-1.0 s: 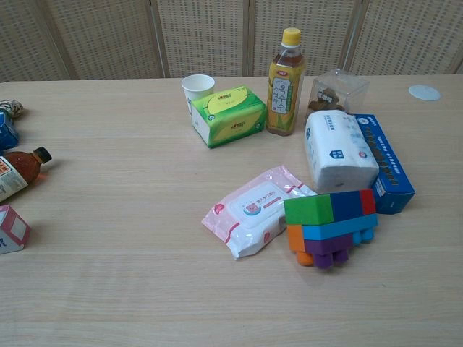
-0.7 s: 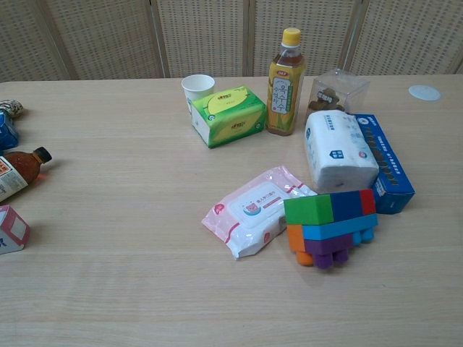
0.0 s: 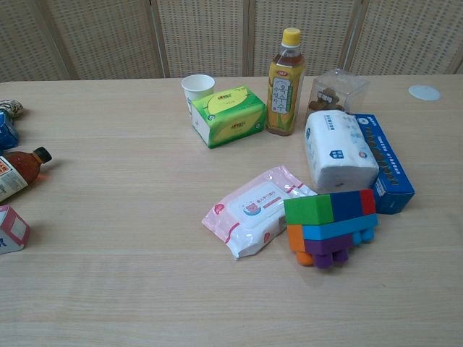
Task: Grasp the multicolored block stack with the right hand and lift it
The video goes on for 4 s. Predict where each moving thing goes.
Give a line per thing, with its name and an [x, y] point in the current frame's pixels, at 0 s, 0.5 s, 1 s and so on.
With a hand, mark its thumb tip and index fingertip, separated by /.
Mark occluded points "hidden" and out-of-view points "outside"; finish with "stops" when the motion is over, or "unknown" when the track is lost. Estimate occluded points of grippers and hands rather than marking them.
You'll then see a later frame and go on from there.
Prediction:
multicolored block stack: [331, 226] [331, 226] [331, 226] [331, 226] [331, 228] [337, 221] [358, 168] [384, 84] [396, 45]
right robot hand: outside [462, 213]/[435, 119] [383, 258]/[344, 163] [354, 262]/[317, 173] [337, 263]/[301, 180] [336, 251]/[301, 174] [356, 202]/[325, 125] [381, 124]/[354, 39] [391, 89]/[369, 0]

